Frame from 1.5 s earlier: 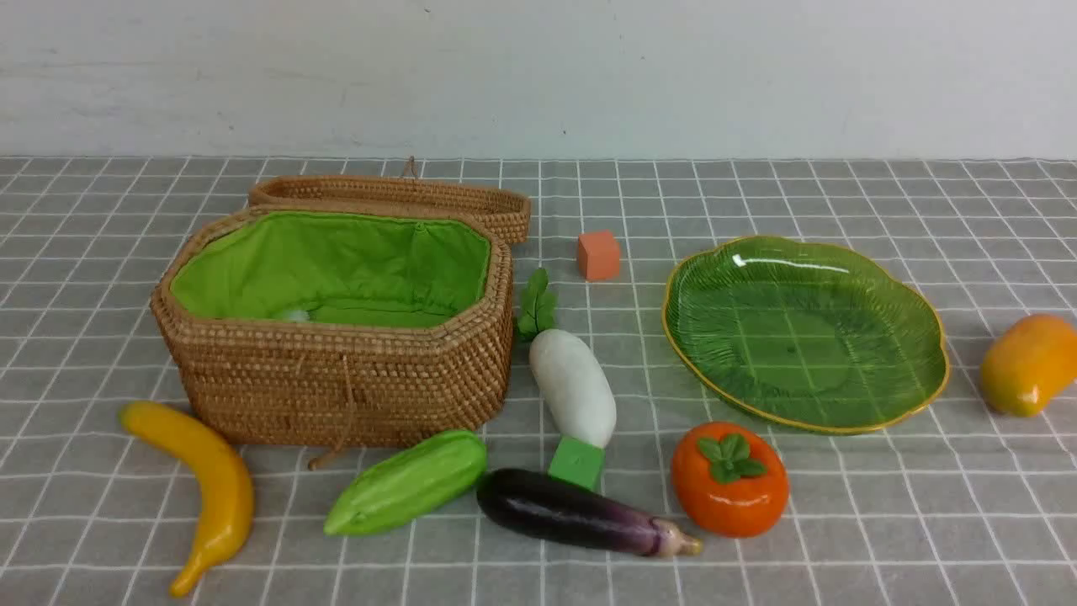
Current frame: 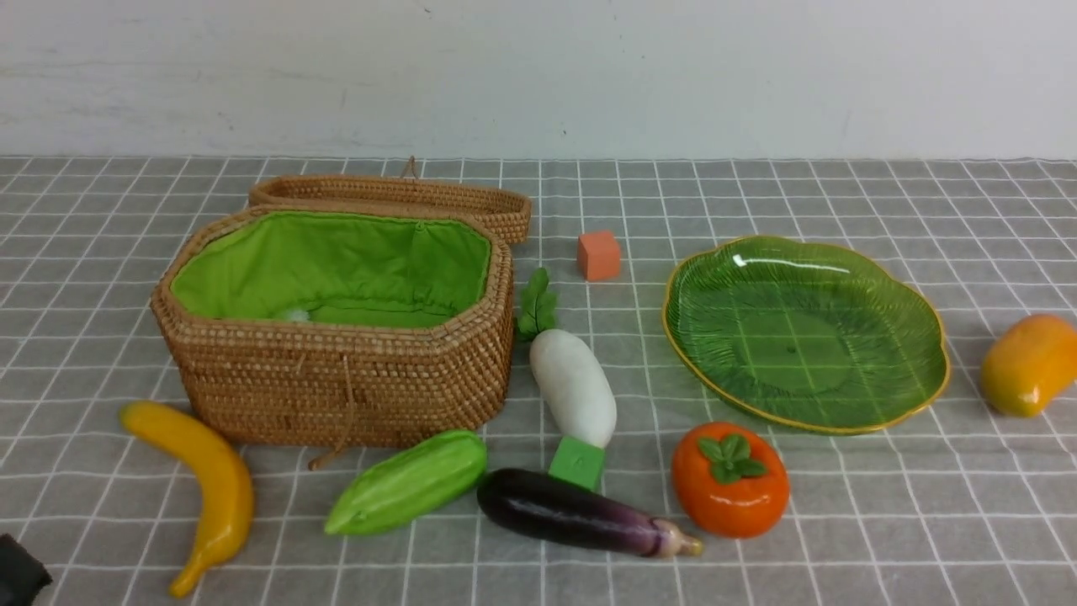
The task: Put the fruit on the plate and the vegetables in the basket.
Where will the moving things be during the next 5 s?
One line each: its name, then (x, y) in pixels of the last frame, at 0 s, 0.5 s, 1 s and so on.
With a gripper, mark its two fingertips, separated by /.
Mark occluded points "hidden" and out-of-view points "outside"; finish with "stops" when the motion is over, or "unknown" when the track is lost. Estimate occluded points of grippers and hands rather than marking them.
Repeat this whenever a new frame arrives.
yellow banana: (205, 483) (205, 483) (205, 483) (190, 485) (113, 493) (299, 434) (550, 359) (801, 283) (811, 320) (838, 330) (811, 341)
robot's left gripper: (15, 561)/(15, 561) (141, 573)/(141, 573) (191, 540)/(203, 539) (170, 521)/(253, 511) (130, 542)/(182, 533) (207, 293)/(243, 326) (525, 208)/(541, 249) (774, 307)/(797, 337) (765, 301)/(813, 357) (665, 216)/(665, 216) (360, 503)/(396, 538)

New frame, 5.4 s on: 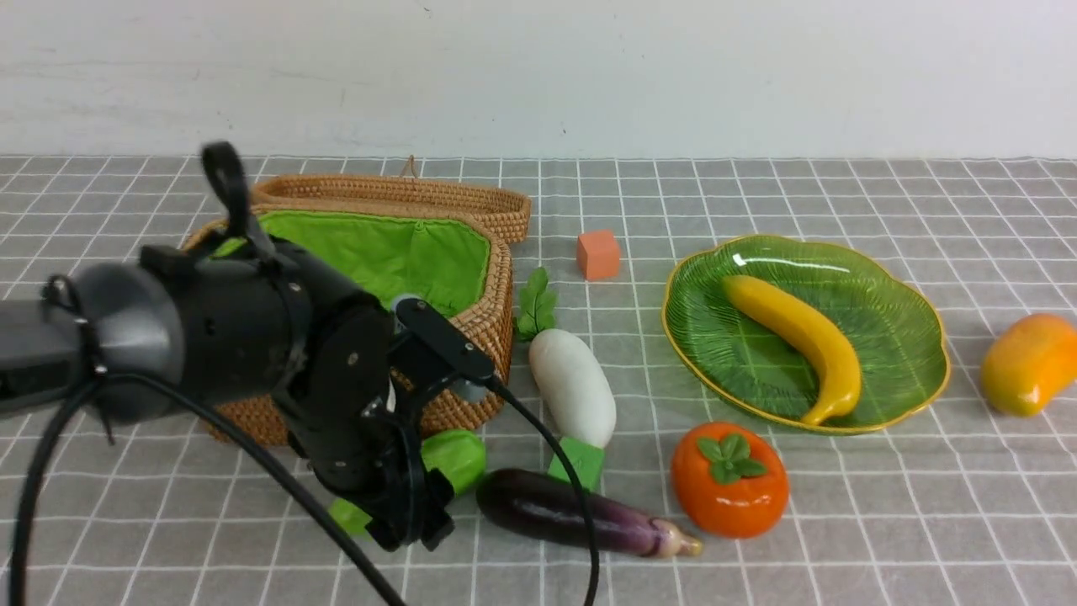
green cucumber: (409, 481) (414, 488) (379, 422) (344, 356) hidden (323, 311) stops
robot's left gripper: (362, 474)/(414, 530) (370, 508)/(407, 549) (273, 237)/(306, 298) (283, 216)/(303, 280) (400, 368)/(426, 407) (625, 506)/(621, 582) (623, 527)/(619, 570) (566, 296)/(565, 349) (381, 228)/(392, 287) (446, 249)/(486, 275) (616, 352)/(661, 370)

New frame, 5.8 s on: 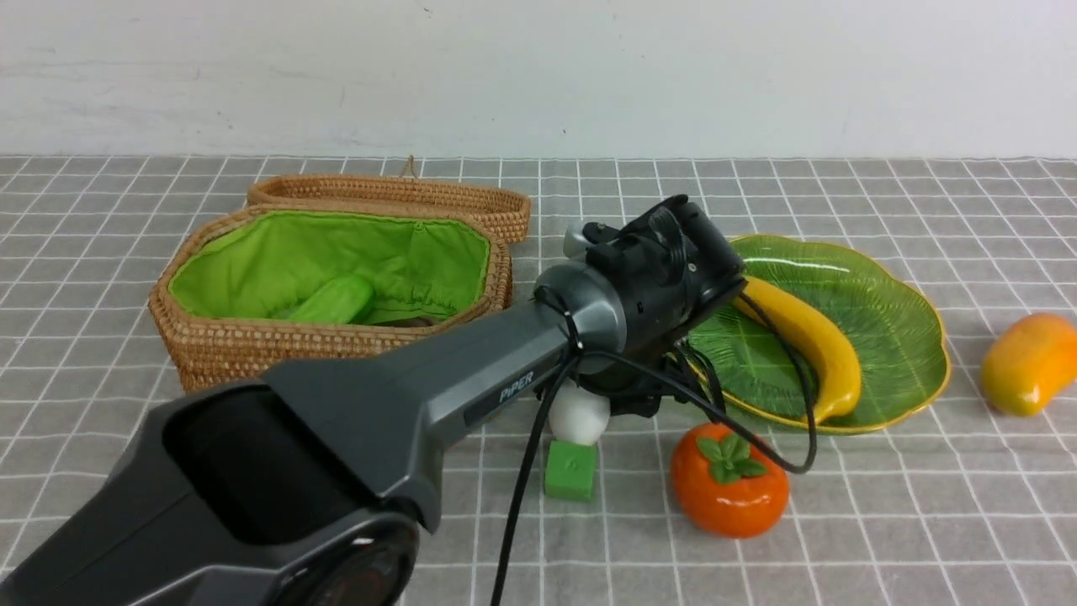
white radish with green leaves: (564, 369) (602, 321) (543, 230) (365, 231) (346, 298) stops
orange persimmon: (729, 480) (729, 480) (729, 480) (729, 480) (729, 480) (729, 480) (730, 480) (704, 479) (714, 411) (760, 312) (777, 332)
robot's left gripper: (546, 381)/(609, 402) (562, 384)/(617, 401) (558, 126)/(623, 177) (285, 234)/(303, 297) (290, 176)/(337, 208) (220, 371)/(220, 371) (170, 495)/(170, 495) (176, 506)/(176, 506) (178, 509)/(178, 509) (184, 464)/(184, 464) (185, 470)/(185, 470)
robot's right gripper: outside outside outside outside outside (815, 498)/(846, 497) (727, 465)/(810, 487) (687, 472)/(757, 496) (660, 476)/(718, 487) (742, 318)/(800, 327) (816, 303)/(893, 316)

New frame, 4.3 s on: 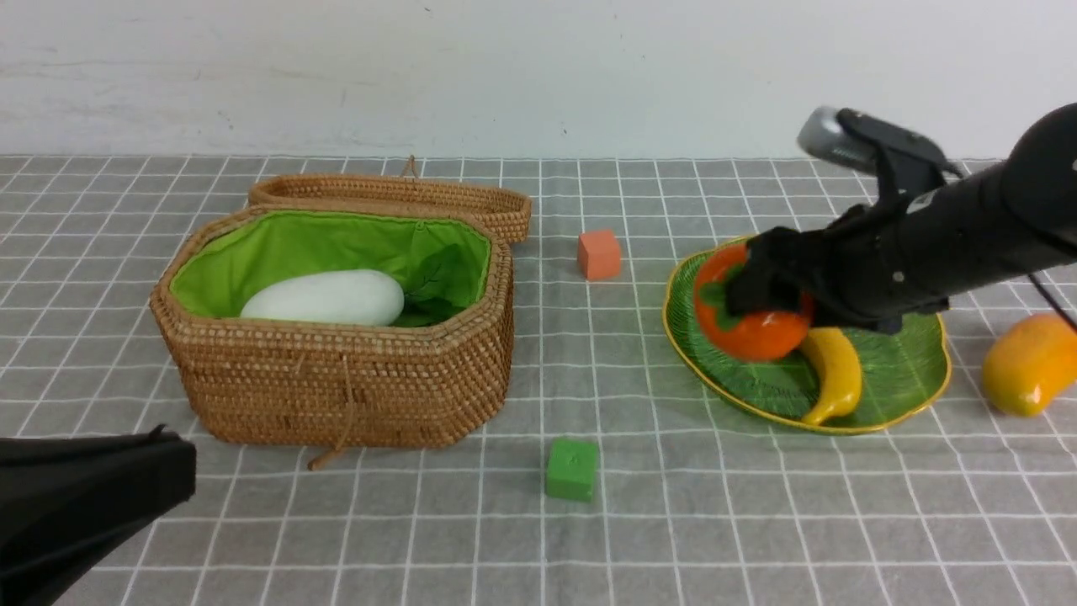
orange persimmon: (752, 303) (772, 325) (781, 339) (781, 347) stops
yellow-orange mango: (1032, 364) (1032, 364) (1032, 364) (1034, 357) (1044, 332) (922, 277) (891, 326) (885, 325) stops
robot's left gripper: (184, 464)/(184, 464) (185, 469)/(185, 469) (185, 469)/(186, 470) (185, 471)/(186, 472) (185, 474)/(187, 476) (185, 468)/(188, 471) (176, 440)/(180, 443) (110, 579)/(110, 579) stops
robot's right gripper: (731, 305)/(791, 318) (740, 330)/(816, 337) (1045, 331)/outside (993, 342)/(1070, 381) (996, 363)/(1062, 384) (867, 313)/(932, 314) (918, 277)/(993, 278) outside outside outside outside

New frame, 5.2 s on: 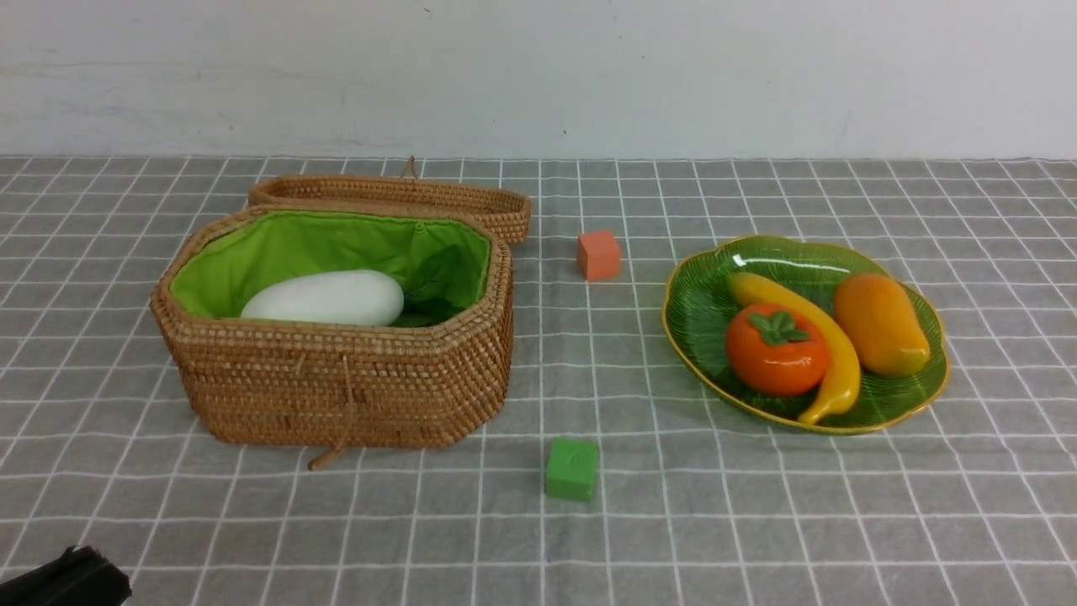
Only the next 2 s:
robot's left gripper: (108, 577)/(109, 578) (96, 554)/(97, 555) outside outside outside

